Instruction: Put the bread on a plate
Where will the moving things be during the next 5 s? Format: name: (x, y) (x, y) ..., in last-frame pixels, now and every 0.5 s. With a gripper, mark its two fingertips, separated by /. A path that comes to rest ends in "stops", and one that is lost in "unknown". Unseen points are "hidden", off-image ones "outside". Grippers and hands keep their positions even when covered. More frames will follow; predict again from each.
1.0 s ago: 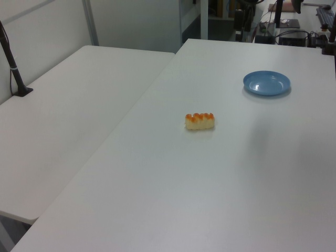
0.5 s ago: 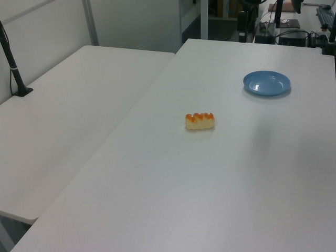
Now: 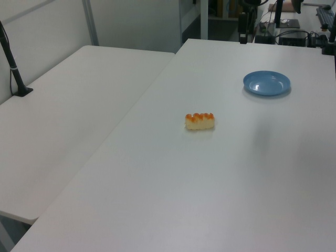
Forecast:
bread roll with orange top: (200, 122) (200, 122) (200, 122) (200, 122) (200, 122) (200, 122) (200, 122) (198, 119) (202, 91) (228, 69) (253, 66)
gripper: (250, 34)/(244, 43) (233, 50)/(231, 60) (217, 71)/(217, 83) (209, 93)/(210, 106) (203, 109)/(205, 123) (201, 113)/(203, 128) (200, 119)/(200, 130) (198, 120)/(198, 126) (202, 92)/(201, 98) (229, 71)/(229, 76) (254, 67)/(255, 73)

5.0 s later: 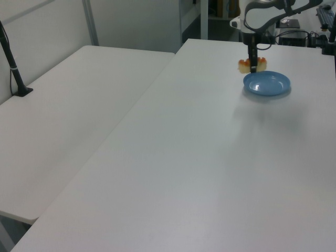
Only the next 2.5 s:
bread roll with orange top: (253, 65) (262, 75) (264, 83) stops
gripper: (252, 67)/(253, 72) (262, 75)/(263, 81) (263, 72)/(265, 83) (262, 69)/(263, 81) (251, 47)/(246, 57) (234, 50)/(227, 59)

